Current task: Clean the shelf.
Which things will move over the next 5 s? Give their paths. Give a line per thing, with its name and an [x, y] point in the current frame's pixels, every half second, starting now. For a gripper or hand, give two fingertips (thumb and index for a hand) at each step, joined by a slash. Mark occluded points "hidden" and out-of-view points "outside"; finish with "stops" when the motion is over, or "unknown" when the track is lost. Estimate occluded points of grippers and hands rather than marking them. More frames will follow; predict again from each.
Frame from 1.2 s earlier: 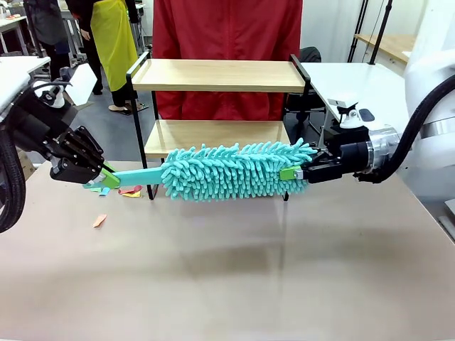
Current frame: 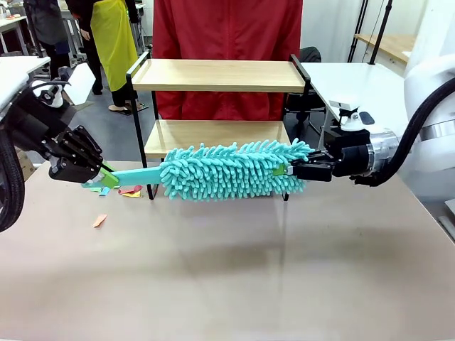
turquoise microfiber duster: [212, 172] [212, 173] [212, 174] [212, 174] [219, 138] [267, 64] [357, 26] [391, 39] [409, 63] [419, 90] [409, 113]
robot's left gripper: [113, 186]/[116, 177] [102, 184]/[110, 158] [54, 142]/[67, 120] outside/[17, 116] stops
robot's right gripper: [267, 167]/[269, 170] [267, 168]/[269, 171] [267, 168]/[269, 171] [267, 168]/[269, 171] [275, 141]/[276, 143] [315, 70]/[316, 71] [391, 29]/[389, 29] outside outside [453, 103]/[447, 103] [438, 120]/[432, 120]

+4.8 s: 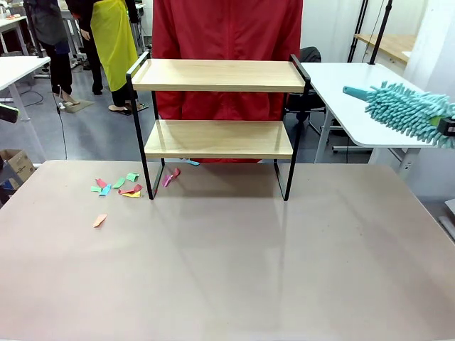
turquoise microfiber duster: [409, 113] [409, 113] [409, 113] [409, 113] [409, 112] [409, 112] [408, 109] [407, 107] [407, 107] [386, 112] [283, 143]
human hand: outside outside [299, 145]/[300, 156] [330, 121]/[327, 134] [361, 98]/[353, 112] [371, 87]/[362, 104] [369, 85]/[361, 102] [370, 84]/[362, 100] [370, 89]/[362, 104] [354, 100]/[349, 113] [284, 123]/[289, 127]
robot's right gripper: [440, 120]/[434, 120] [439, 120]/[433, 120] [439, 120]/[433, 119] [439, 120]/[433, 120] [442, 120]/[432, 120] [448, 118]/[428, 117] outside outside outside stops

